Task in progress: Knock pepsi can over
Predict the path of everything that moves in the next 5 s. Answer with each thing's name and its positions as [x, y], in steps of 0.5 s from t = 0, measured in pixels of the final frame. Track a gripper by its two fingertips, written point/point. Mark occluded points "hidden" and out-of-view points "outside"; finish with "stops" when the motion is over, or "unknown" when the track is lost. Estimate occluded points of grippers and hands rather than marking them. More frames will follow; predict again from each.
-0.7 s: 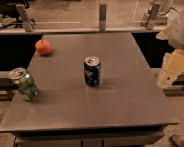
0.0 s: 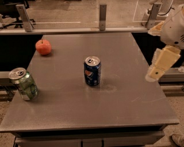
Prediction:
blue Pepsi can: [93, 71] [93, 71] [93, 71] [93, 71] [93, 71] [93, 71] [93, 71] [92, 71] [92, 71] [93, 70] [97, 67]
robot gripper with yellow fingers: [149, 78]/[149, 32] [130, 77]/[132, 35] [110, 76]/[116, 38] [96, 76]/[104, 41] [94, 78]/[100, 44] [91, 81]/[97, 47] [90, 83]/[94, 47] [87, 82]/[90, 48] [81, 75]/[83, 54] [81, 70]/[83, 55] [82, 67]/[83, 54]

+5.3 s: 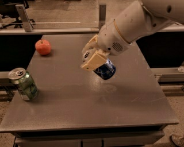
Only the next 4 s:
blue Pepsi can: [99, 65] [97, 73] [95, 75] [95, 74] [93, 77] [87, 78] stops
robot gripper with yellow fingers: [82, 67]/[83, 52] [80, 81]/[79, 66] [82, 87]/[80, 70] [83, 87]/[82, 70] [83, 89]/[81, 71] [85, 95]/[82, 62] [90, 90]/[87, 58] [108, 84]/[103, 51] [123, 80]/[117, 48]

